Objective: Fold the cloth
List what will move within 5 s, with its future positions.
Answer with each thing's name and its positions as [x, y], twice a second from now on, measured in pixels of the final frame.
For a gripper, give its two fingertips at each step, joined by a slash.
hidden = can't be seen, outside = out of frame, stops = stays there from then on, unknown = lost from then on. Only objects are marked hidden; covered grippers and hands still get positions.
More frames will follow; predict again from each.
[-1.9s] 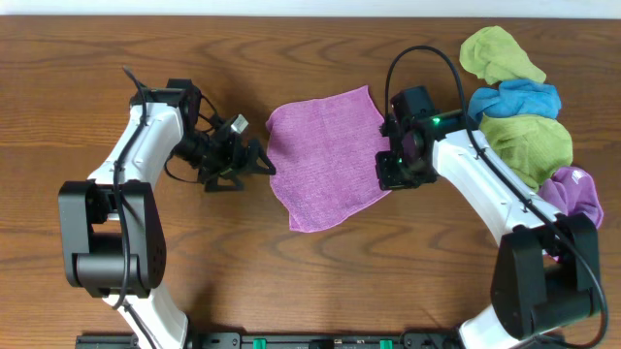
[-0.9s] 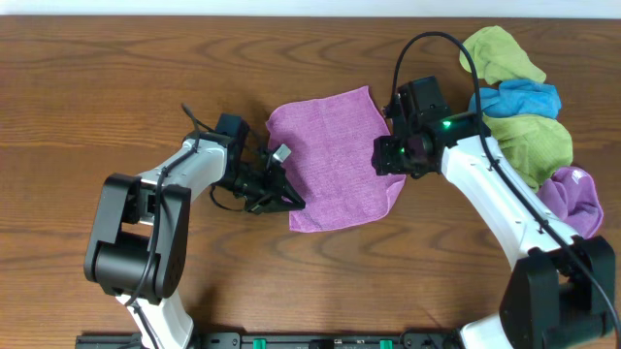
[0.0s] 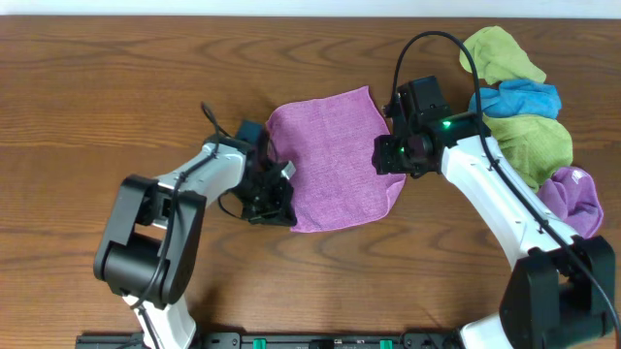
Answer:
purple cloth: [332, 160] [332, 160] [330, 164] [323, 171] [313, 175] stops
robot's left gripper: [295, 224]/[296, 224] [292, 221]/[293, 221] [280, 233]/[281, 233] [263, 235]/[264, 235] [242, 231]/[244, 230] [221, 222]/[259, 209] [222, 227]/[254, 206] [238, 238]/[260, 212] [237, 242]/[260, 215] [232, 237]/[257, 212] [211, 218]/[243, 199]
robot's right gripper: [374, 161]/[395, 160] [374, 161]/[394, 160] [373, 160]/[393, 160] [374, 161]/[394, 161] [366, 162]/[390, 162] [362, 173]/[391, 172] [381, 204]/[405, 208] stops

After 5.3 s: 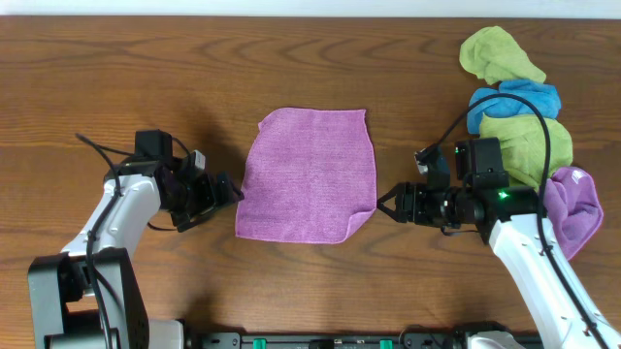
purple cloth: [310, 176] [310, 176] [310, 177] [313, 179] [316, 181] [316, 181] [316, 181] [318, 183] [320, 186] [326, 189] [326, 171]
robot's left gripper: [210, 213]/[242, 196] [220, 211]/[250, 192] [241, 216]/[269, 200] [255, 226]/[268, 217] [269, 229]/[271, 227] [268, 230]/[268, 230] [266, 229]/[267, 229] [267, 230]/[267, 229] [258, 226]/[259, 226] [264, 228]/[265, 227] [264, 176]/[264, 176]
robot's right gripper: [378, 204]/[400, 208] [378, 203]/[400, 207] [379, 203]/[400, 207] [379, 203]/[400, 208] [379, 206]/[401, 211] [374, 221]/[398, 228] [368, 211]/[389, 223] [369, 224]/[369, 224] [378, 229]/[378, 229] [390, 233]/[390, 233] [387, 190]/[387, 190]

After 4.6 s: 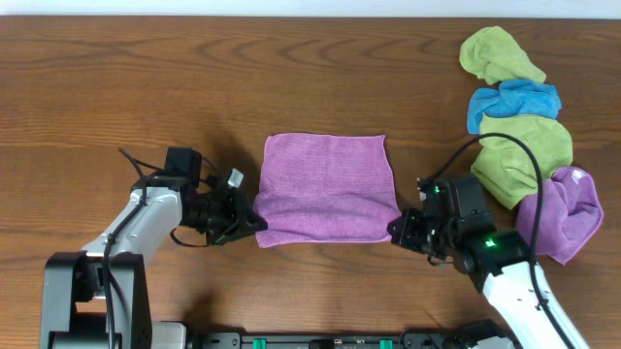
purple cloth: [327, 190] [325, 167] [325, 159] [324, 156] stops
robot's left gripper: [265, 224]/[265, 224] [262, 167]/[263, 167] [263, 143]/[264, 143] [267, 138]/[268, 137] [268, 139]/[269, 139] [270, 132]/[271, 132] [250, 132]/[266, 121] [254, 107]/[254, 106] [280, 137]/[281, 136] [285, 149]/[286, 148] [285, 149]/[286, 149]
robot's right gripper: [391, 225]/[391, 225] [385, 186]/[385, 186] [384, 170]/[384, 170] [384, 155]/[384, 155] [384, 151]/[384, 151] [387, 145]/[387, 145] [385, 145]/[407, 146] [396, 142]/[426, 149] [377, 157]/[402, 175] [375, 157]/[399, 177] [372, 146]/[387, 161]

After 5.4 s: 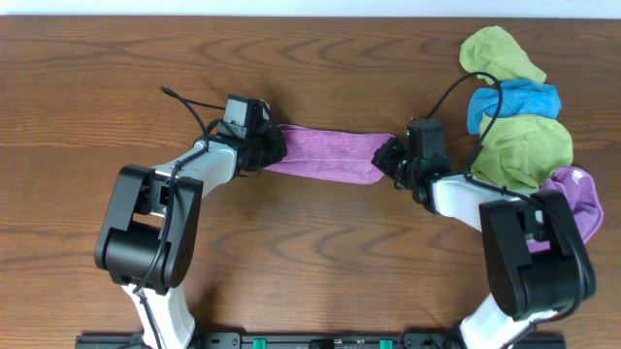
purple cloth: [325, 153] [315, 152] [300, 148] [295, 149] [291, 148] [289, 149] stops
robot's left gripper: [285, 150]/[285, 149] [285, 150]/[285, 149] [285, 150]/[285, 149] [284, 148]/[285, 147] [257, 139]/[258, 138] [242, 136]/[242, 136] [231, 134]/[232, 134] [217, 132]/[218, 132] [206, 139]/[231, 125] [188, 143]/[220, 122] [206, 173]/[231, 150]
robot's right gripper: [378, 153]/[378, 153] [353, 140]/[353, 140] [310, 128]/[310, 128] [303, 131]/[303, 131] [288, 129]/[288, 129] [277, 135]/[283, 135] [255, 141]/[270, 139] [275, 148]/[293, 147] [256, 166]/[272, 164] [268, 135]/[297, 131] [369, 105]/[415, 108]

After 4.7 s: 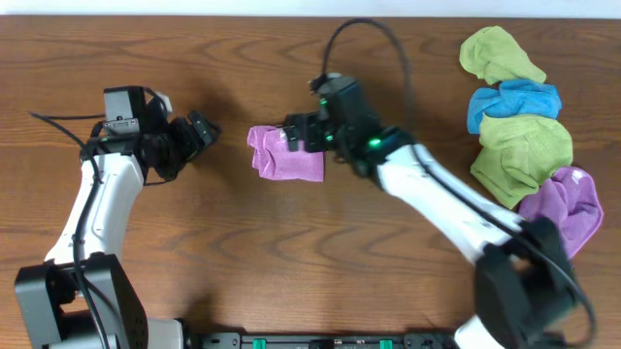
purple cloth: [286, 152] [286, 152] [286, 152] [290, 152] [264, 123] [224, 90] [178, 58] [160, 54] [162, 67] [163, 76] [163, 76]
robot's left gripper: [192, 158]/[220, 134] [213, 174]/[237, 153] [242, 171]/[265, 150] [265, 159]/[284, 142] [277, 156]/[278, 155] [190, 65]/[191, 64] [160, 45]/[161, 45] [159, 67]/[162, 62] [155, 97]/[171, 63] [144, 104]/[173, 73] [121, 119]/[165, 94]
robot's right gripper: [292, 124]/[335, 121] [390, 134]/[434, 136] [399, 153]/[443, 153] stops

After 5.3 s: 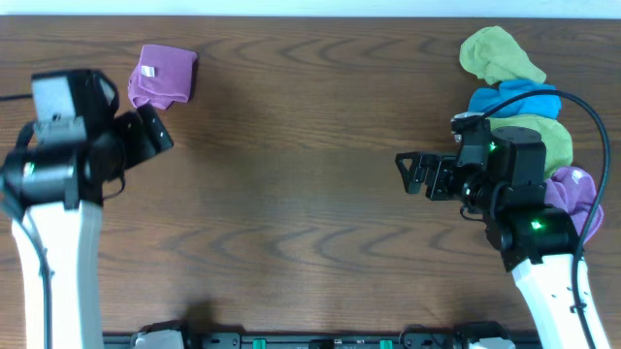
robot's left gripper: [111, 151]/[161, 128] [119, 207]/[170, 188] [145, 229]/[195, 224] [143, 253]/[194, 248] [142, 261]/[192, 255] stops
robot's right gripper: [398, 157]/[441, 158] [397, 157]/[441, 158] [397, 158]/[441, 158] [397, 157]/[441, 158] [398, 157]/[441, 158] [397, 157]/[441, 158] [414, 181]/[462, 182] [434, 227]/[485, 227] [433, 241]/[483, 240] stops

